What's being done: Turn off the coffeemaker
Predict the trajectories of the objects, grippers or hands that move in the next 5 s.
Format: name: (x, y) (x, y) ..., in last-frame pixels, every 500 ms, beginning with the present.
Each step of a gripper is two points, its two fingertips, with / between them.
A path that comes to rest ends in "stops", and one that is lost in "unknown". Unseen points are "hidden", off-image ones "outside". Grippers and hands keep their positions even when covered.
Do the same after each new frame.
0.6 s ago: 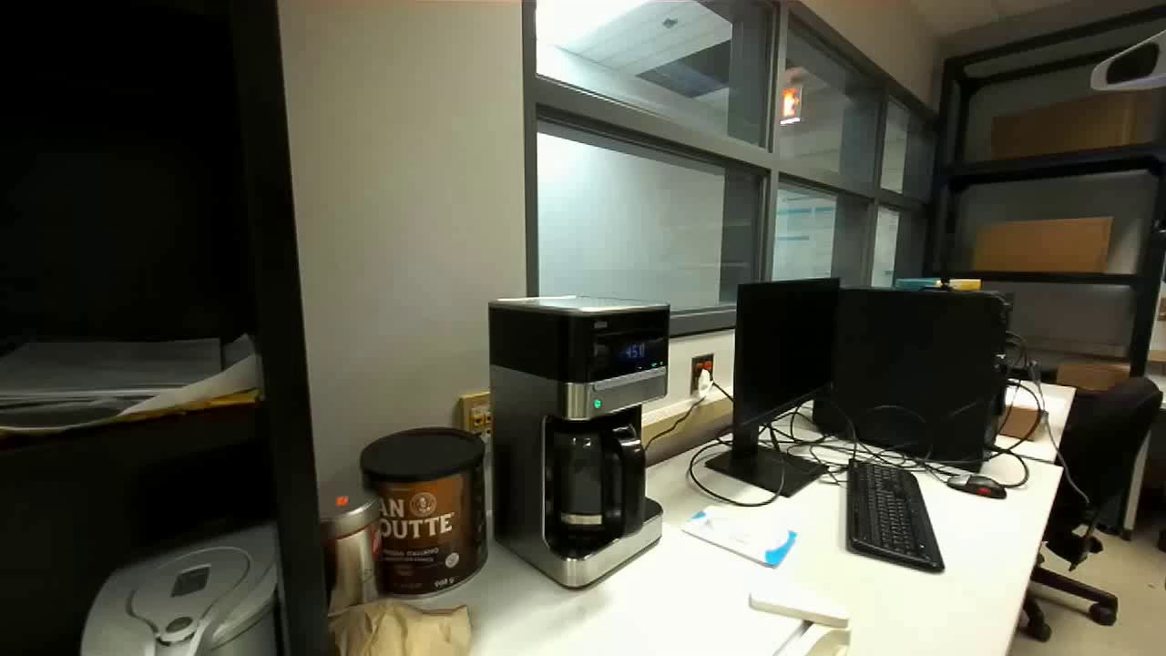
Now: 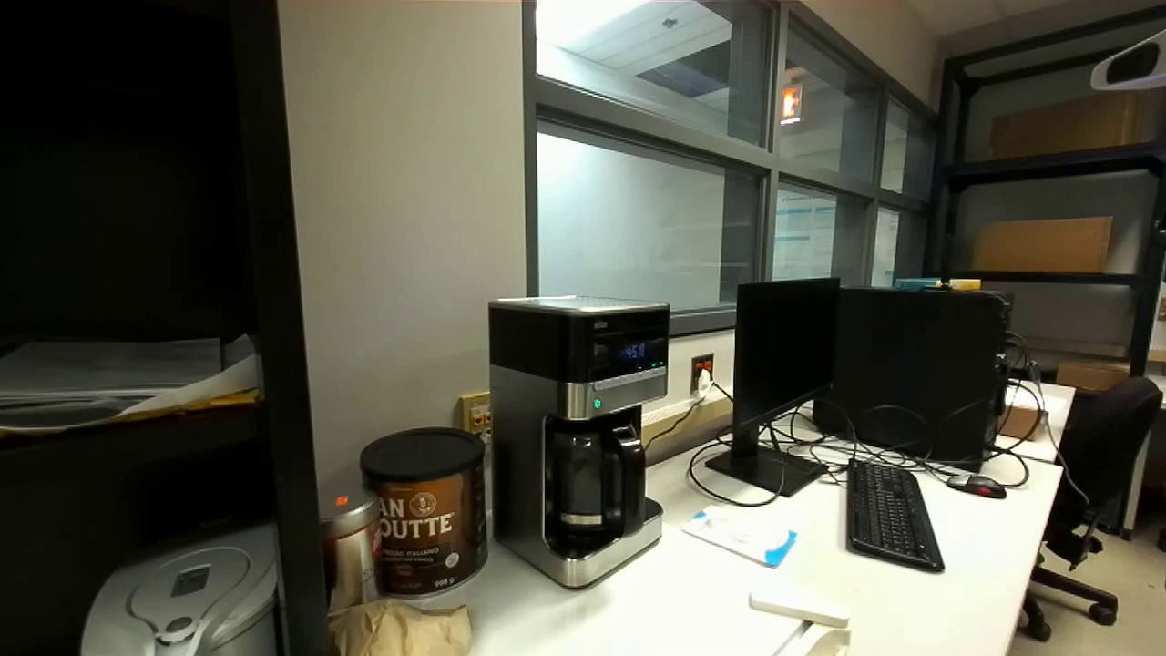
gripper: outside (1115, 294)/outside (913, 321)/(949, 359) (771, 351)/(799, 397) (693, 391)/(707, 418) (648, 408)/(648, 409) (611, 411)/(611, 412) (601, 399)/(601, 400) (603, 404)/(603, 404) stops

